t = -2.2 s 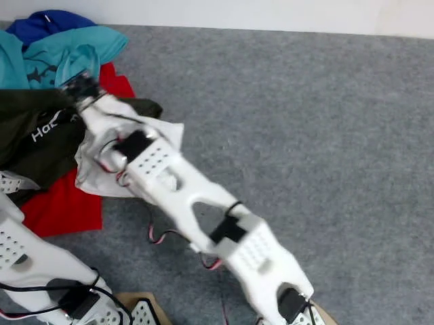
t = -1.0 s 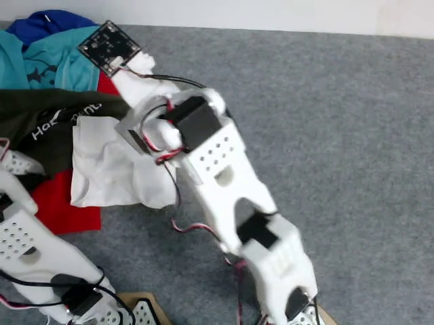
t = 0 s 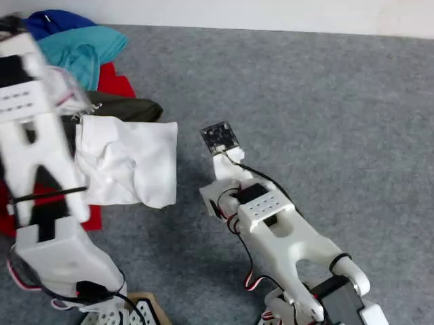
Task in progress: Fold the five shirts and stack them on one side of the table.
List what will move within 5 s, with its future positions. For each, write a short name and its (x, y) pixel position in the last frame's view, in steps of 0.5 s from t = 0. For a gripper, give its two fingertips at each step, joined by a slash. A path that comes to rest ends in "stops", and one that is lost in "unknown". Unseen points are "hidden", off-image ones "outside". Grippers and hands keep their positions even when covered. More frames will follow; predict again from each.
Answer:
left gripper: (97, 108)/(88, 112) (130, 139)/(118, 140) (115, 166)/(104, 163) (88, 191)/(80, 185) (79, 185)/(71, 180) (113, 176)/(104, 171) (84, 201)/(77, 195) (76, 203)/(68, 196) (73, 190)/(65, 184) (66, 186)/(58, 181) (45, 192)/(38, 187)
right gripper: (210, 202)/(221, 195) (210, 203)/(221, 196) (210, 204)/(220, 197) (210, 204)/(220, 197) (210, 204)/(220, 197) (210, 204)/(220, 197) (209, 203)/(220, 196) (209, 203)/(219, 196) (206, 200)/(217, 194) (191, 190)/(203, 186) (162, 174)/(174, 172)

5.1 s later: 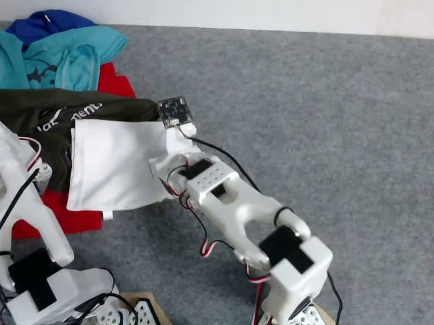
folded white shirt: (123, 165) (128, 163) (174, 155) (302, 138) (414, 176) (429, 216) (431, 234) (432, 242) (433, 250) (432, 247) (431, 236)
left gripper: (41, 193)/(34, 188) (43, 196)/(36, 191) (56, 210)/(49, 205) (70, 214)/(63, 209) (76, 213)/(69, 208) (81, 211)/(74, 206) stops
right gripper: (157, 171)/(168, 169) (163, 170)/(170, 166) (213, 158)/(219, 155) (338, 149)/(345, 151) (429, 194)/(433, 198) outside outside outside outside outside outside

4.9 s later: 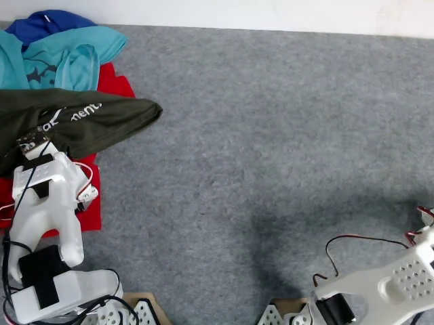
left gripper: (83, 212)/(76, 207) (76, 199)/(68, 195) (50, 154)/(35, 162) (33, 132)/(11, 147) (27, 142)/(5, 151) (19, 152)/(4, 152) (7, 141)/(1, 142) outside (9, 169)/(1, 167) (13, 172)/(3, 171) (19, 180)/(7, 177)
right gripper: outside outside outside (382, 190)/(398, 200) (349, 203)/(365, 214) (343, 209)/(359, 220) (339, 215)/(355, 226) (338, 217)/(354, 227) (333, 211)/(350, 223) stops

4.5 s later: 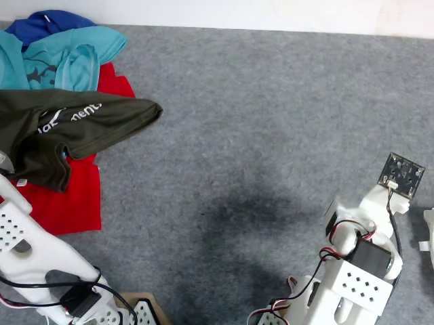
dark olive green shirt: (57, 133) (57, 133) (57, 133) (57, 133) (57, 133) (57, 133) (57, 133) (57, 133) (100, 150) (143, 168) (186, 186)
left gripper: (13, 172)/(3, 171) (19, 180)/(7, 177) (23, 181)/(13, 180) (14, 167)/(4, 166) (10, 161)/(2, 161) (5, 162)/(0, 161) (7, 158)/(1, 158) (14, 150)/(7, 152) (121, 139)/(104, 150) (229, 128)/(201, 149) (337, 116)/(298, 148)
right gripper: (333, 211)/(350, 223) (332, 211)/(349, 223) (323, 210)/(340, 221) (323, 210)/(340, 221) (323, 210)/(340, 221) (323, 210)/(340, 221) (323, 210)/(340, 221) (323, 210)/(340, 221) (315, 213)/(332, 223) (307, 215)/(324, 224) (299, 218)/(316, 226)

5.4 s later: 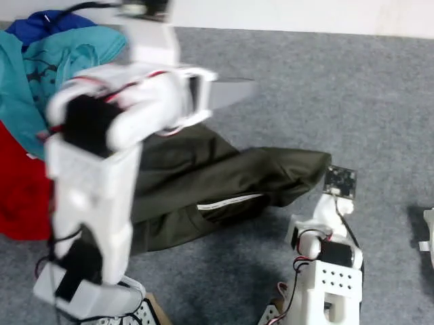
dark olive green shirt: (189, 186) (189, 186) (189, 186) (189, 186) (189, 185) (192, 184) (209, 184) (237, 191) (252, 195) stops
left gripper: (257, 85)/(193, 121) (124, 115)/(98, 152) (114, 166)/(88, 183) (114, 178)/(88, 198) (110, 182)/(90, 198) (108, 191)/(92, 199) (107, 190)/(92, 197) (106, 190)/(92, 196) (114, 190)/(99, 196) (126, 192)/(111, 196) (137, 193)/(123, 195)
right gripper: (293, 223)/(310, 230) (233, 236)/(254, 227) (195, 245)/(213, 231) (186, 241)/(202, 228) (196, 233)/(203, 227) (216, 222)/(223, 218) (289, 206)/(295, 207) (341, 211)/(347, 215) (345, 226)/(353, 231) (325, 241)/(336, 244) (310, 253)/(323, 256)

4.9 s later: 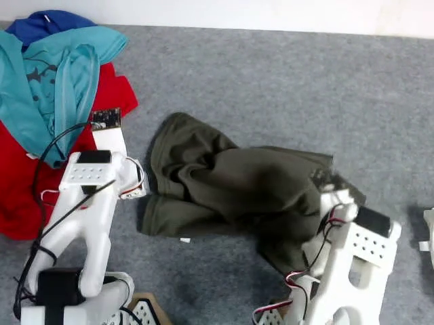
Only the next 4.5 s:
dark olive green shirt: (252, 195) (252, 195) (252, 195) (251, 192) (249, 188) (248, 184) stops
left gripper: (136, 193)/(121, 196) (143, 192)/(131, 194) (150, 190)/(140, 193) (158, 178)/(150, 181) (166, 159)/(159, 161) (173, 148)/(167, 150) (175, 169)/(166, 171) (177, 190)/(165, 192) (183, 202)/(170, 202) (198, 211)/(185, 206)
right gripper: (309, 252)/(323, 255) (315, 257)/(326, 260) (322, 262)/(329, 265) (338, 251)/(344, 254) (361, 229)/(366, 233) (378, 213)/(382, 218) (366, 217)/(372, 222) (355, 222)/(362, 226) (349, 225)/(357, 230) (349, 225)/(357, 230)

